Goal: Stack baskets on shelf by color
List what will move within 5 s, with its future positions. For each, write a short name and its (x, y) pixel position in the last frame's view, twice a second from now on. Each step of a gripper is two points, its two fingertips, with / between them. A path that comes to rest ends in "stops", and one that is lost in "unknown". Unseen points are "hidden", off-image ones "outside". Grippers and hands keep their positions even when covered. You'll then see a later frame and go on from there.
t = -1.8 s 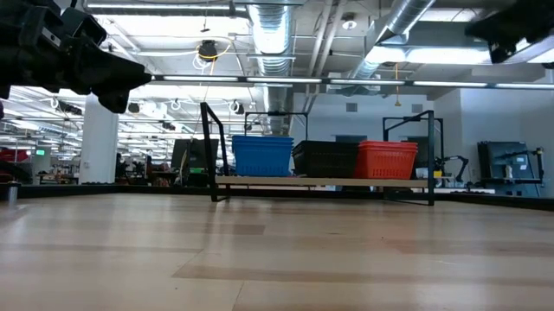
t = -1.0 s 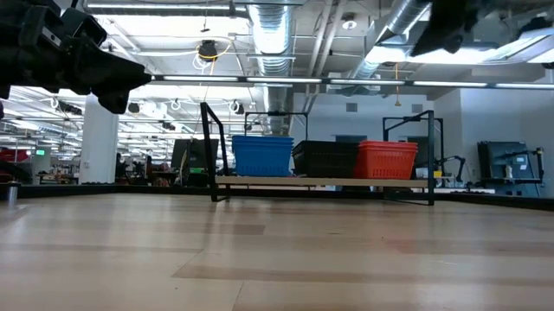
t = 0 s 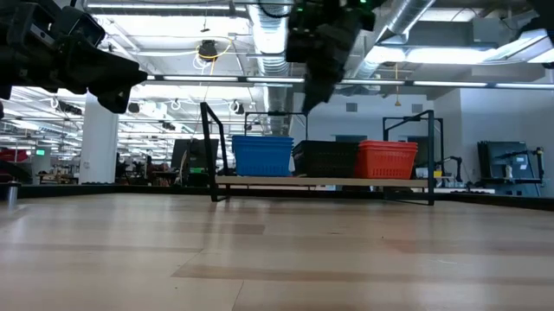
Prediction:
robot's right gripper: (306, 110)/(306, 111) (278, 128)/(277, 129) (265, 136)/(264, 136) (261, 135)/(260, 135) (249, 128)/(249, 128) (283, 142)/(283, 142) (274, 138)/(273, 138) (259, 128)/(258, 128) (318, 124)/(317, 125) (323, 144)/(322, 144) (315, 129)/(314, 129)

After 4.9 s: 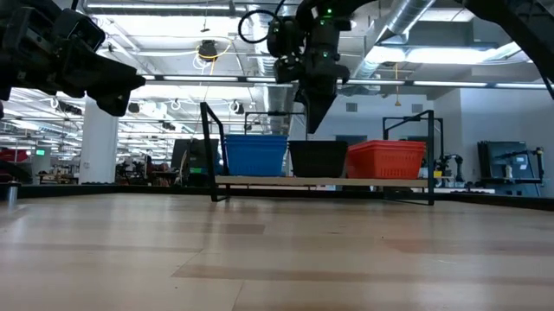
robot's right gripper: (314, 134)/(313, 134) (318, 136)/(317, 136) (321, 145)/(320, 146) (336, 144)/(335, 144) (327, 91)/(325, 93) (334, 136)/(333, 137) (327, 150)/(326, 151) (321, 147)/(320, 147) (334, 106)/(333, 106) (374, 129)/(373, 130) (373, 144)/(372, 145)

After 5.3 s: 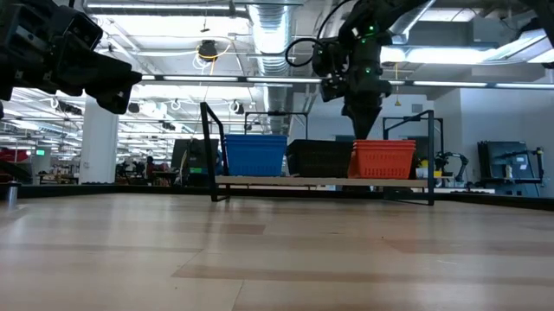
robot's right gripper: (361, 144)/(360, 145) (372, 142)/(371, 143) (369, 146)/(368, 146) (351, 146)/(350, 146) (354, 147)/(353, 147) (354, 155)/(353, 155) (358, 157)/(357, 157) (367, 156)/(366, 157) (388, 154)/(387, 155) (399, 152)/(398, 153) (405, 150)/(403, 151)

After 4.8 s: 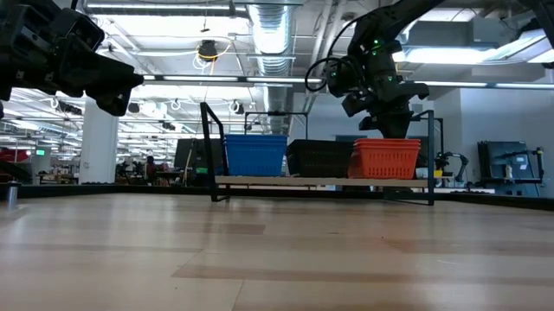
robot's right gripper: (403, 151)/(402, 152) (374, 152)/(373, 153) (348, 149)/(347, 149) (347, 143)/(346, 143) (356, 126)/(356, 126) (371, 126)/(370, 127) (387, 145)/(386, 145) (379, 155)/(378, 155) (368, 111)/(367, 112) outside outside

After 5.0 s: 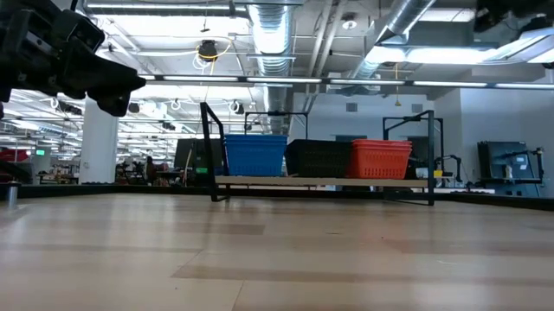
robot's left gripper: (143, 84)/(135, 78) (144, 84)/(137, 78) (144, 86)/(137, 80) (145, 87)/(138, 82) (150, 92)/(145, 87) (150, 96)/(146, 89) (150, 96)/(146, 89) (150, 97)/(146, 89) (152, 98)/(148, 93) (150, 96)/(149, 95) (152, 101)/(152, 101)
robot's right gripper: outside (459, 9)/(456, 11) (441, 46)/(439, 48) (435, 72)/(433, 73) (437, 76)/(435, 78) (437, 78)/(435, 79) (437, 78)/(435, 80) (437, 78)/(435, 80) (437, 78)/(435, 79) (436, 79)/(436, 79) (435, 81)/(433, 83)

